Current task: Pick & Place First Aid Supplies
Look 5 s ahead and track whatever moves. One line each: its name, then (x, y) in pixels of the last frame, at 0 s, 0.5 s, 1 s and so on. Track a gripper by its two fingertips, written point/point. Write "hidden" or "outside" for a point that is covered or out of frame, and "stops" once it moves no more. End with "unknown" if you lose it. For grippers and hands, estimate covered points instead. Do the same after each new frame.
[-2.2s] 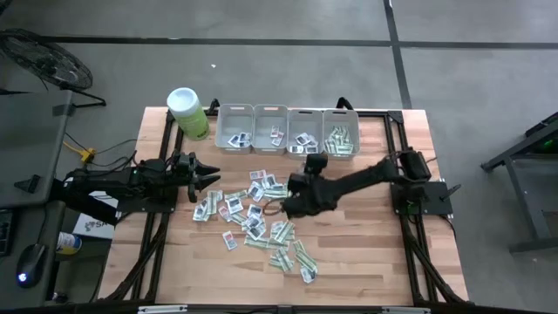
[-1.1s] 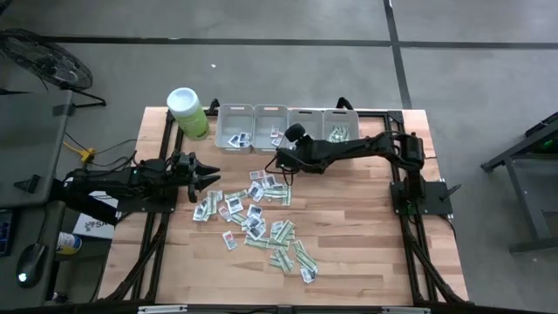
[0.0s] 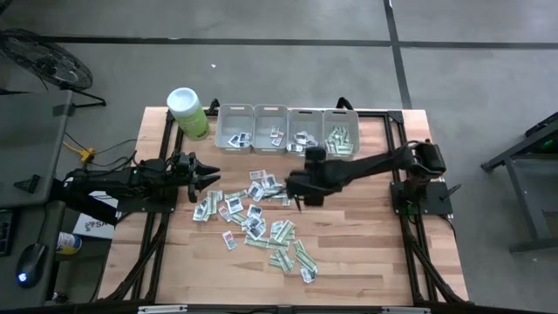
robot's right gripper: (308, 172)/(309, 166) (304, 227)/(302, 220) (304, 257)/(300, 251) (318, 272)/(314, 266) (319, 271)/(315, 265) (321, 269)/(317, 264) (316, 261)/(313, 257) (314, 263)/(313, 260) (311, 262)/(311, 262) (302, 249)/(302, 249) (306, 212)/(306, 212)

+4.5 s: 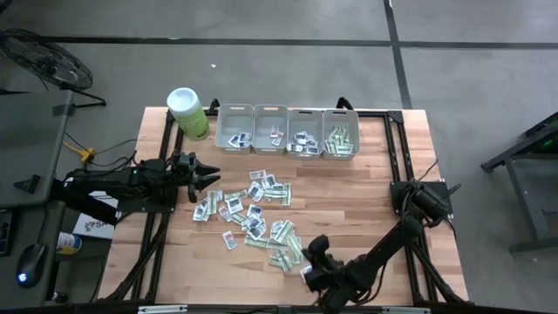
robot's right gripper: (302, 249)/(302, 249) (306, 212)/(306, 212) (326, 174)/(326, 174) (348, 152)/(348, 152) (346, 133)/(346, 133) (346, 135)/(346, 134) (340, 138)/(341, 132) (332, 171)/(335, 166) (330, 207)/(331, 200) (323, 239)/(321, 233) (318, 267)/(314, 262)

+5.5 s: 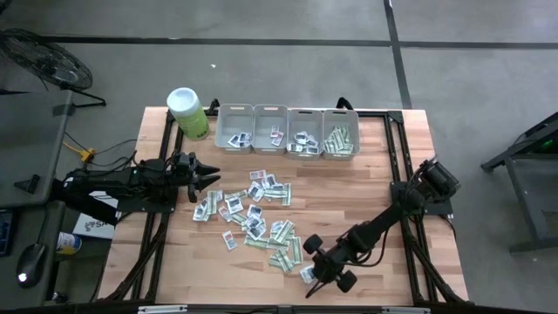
robot's right gripper: (317, 276)/(313, 272) (315, 276)/(312, 272) (314, 275)/(314, 274) (314, 270)/(314, 270) (313, 238)/(313, 238) (306, 221)/(306, 221) (304, 184)/(304, 184) (315, 148)/(315, 148) (318, 141)/(318, 141) (318, 136)/(318, 136) (318, 138)/(316, 132)

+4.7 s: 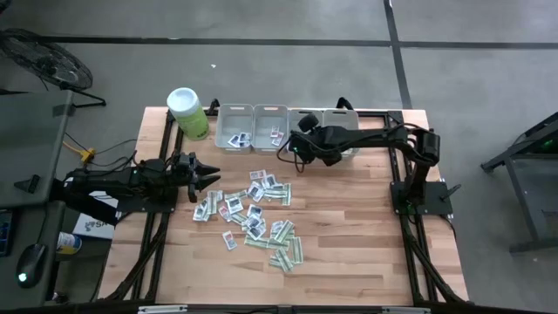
robot's right gripper: (319, 135)/(318, 133) (315, 141)/(314, 133) (307, 161)/(307, 154) (299, 191)/(298, 184) (292, 208)/(289, 201) (291, 210)/(288, 199) (291, 207)/(288, 197) (291, 201)/(288, 191) (292, 200)/(290, 194) (292, 199)/(292, 199) (293, 200)/(293, 200)

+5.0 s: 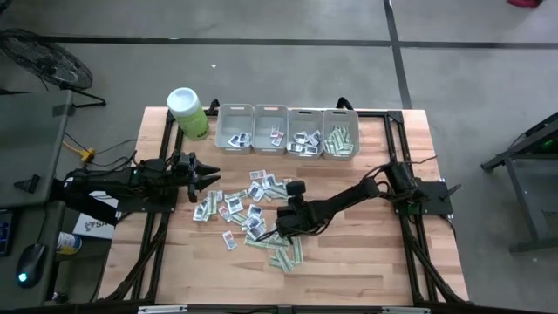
green wrapped bandage: (288, 190) (287, 190) (287, 189) (287, 189) (292, 193) (301, 201) (305, 204) hidden hidden hidden hidden
robot's right gripper: (293, 200)/(293, 200) (293, 203)/(292, 198) (293, 205)/(293, 200) (294, 206)/(294, 203) (295, 206)/(295, 206) (307, 214)/(307, 214) (310, 203)/(310, 203) (320, 187)/(320, 187) (336, 161)/(336, 161) (348, 132)/(348, 132) (350, 124)/(350, 124)

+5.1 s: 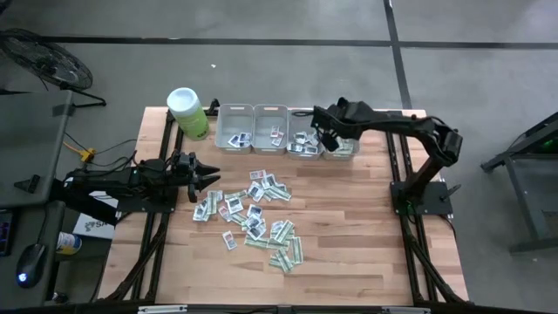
green wrapped bandage: (297, 250) (297, 250) (297, 250) (297, 250) (297, 250) (297, 250) (297, 249) (298, 239) stops
robot's right gripper: (348, 125)/(348, 125) (347, 125)/(350, 123) (331, 144)/(335, 139) (293, 185)/(295, 179) (290, 208)/(290, 203) (287, 211)/(287, 202) (288, 205)/(288, 195) (291, 197)/(291, 188) (292, 195)/(291, 186) (292, 195)/(292, 191) (293, 193)/(293, 193)

